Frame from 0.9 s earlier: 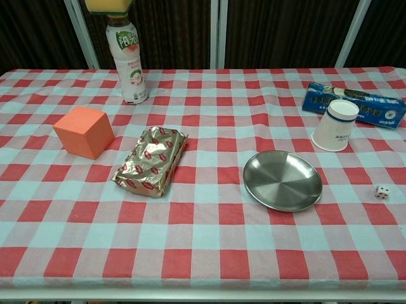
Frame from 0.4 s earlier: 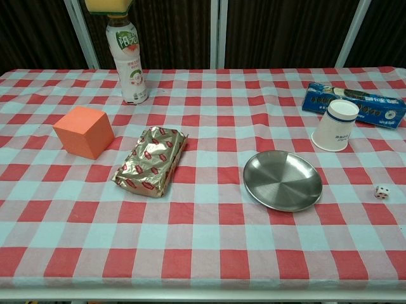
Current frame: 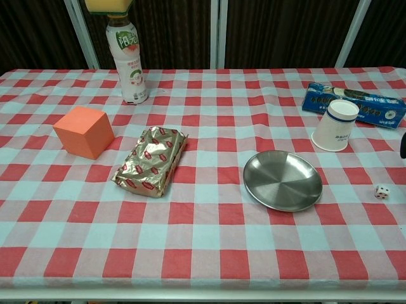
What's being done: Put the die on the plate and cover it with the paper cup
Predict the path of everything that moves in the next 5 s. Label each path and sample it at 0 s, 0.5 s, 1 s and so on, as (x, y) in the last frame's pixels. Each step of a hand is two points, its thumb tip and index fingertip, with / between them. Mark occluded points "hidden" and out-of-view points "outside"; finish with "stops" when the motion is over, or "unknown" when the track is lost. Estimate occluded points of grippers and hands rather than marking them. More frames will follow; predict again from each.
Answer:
small white die: (382, 192) (382, 192) (381, 189) (323, 177) (271, 182) (275, 175) (275, 175) (275, 175) hidden hidden hidden
white paper cup: (335, 126) (335, 126) (335, 126) (335, 126) (335, 126) (335, 126) (335, 126) (318, 143) (292, 167) (280, 161) (283, 156)
black and silver robot hand: (405, 181)/(403, 157) (392, 194)/(382, 179) (386, 195)/(376, 184) (327, 183)/(317, 172) (296, 183)/(264, 138) (358, 121)/(345, 76) (348, 130)/(331, 103) (331, 145)/(310, 122) (304, 170)/(281, 148) (290, 163)/(270, 142) (292, 158)/(273, 137)

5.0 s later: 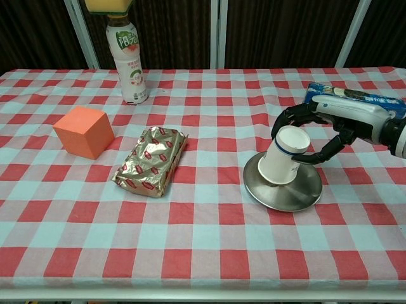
white paper cup: (283, 156) (284, 169) (283, 176) (281, 169) (277, 169) (277, 172) (277, 182) (275, 187) (271, 187) (269, 184) (280, 136)
round steel plate: (282, 181) (284, 181) (285, 183) (284, 181) (283, 183) (279, 186) (277, 194) (275, 195) (273, 195) (272, 193) (273, 190)
black and silver robot hand: (292, 158)/(273, 137) (294, 173)/(272, 151) (292, 180)/(269, 158) (289, 172)/(267, 151) (286, 173)/(264, 152) (286, 175)/(263, 154) (285, 185)/(262, 164) (283, 191)/(259, 170) (279, 191)/(255, 170) (278, 188)/(253, 167) (289, 139)/(268, 120)

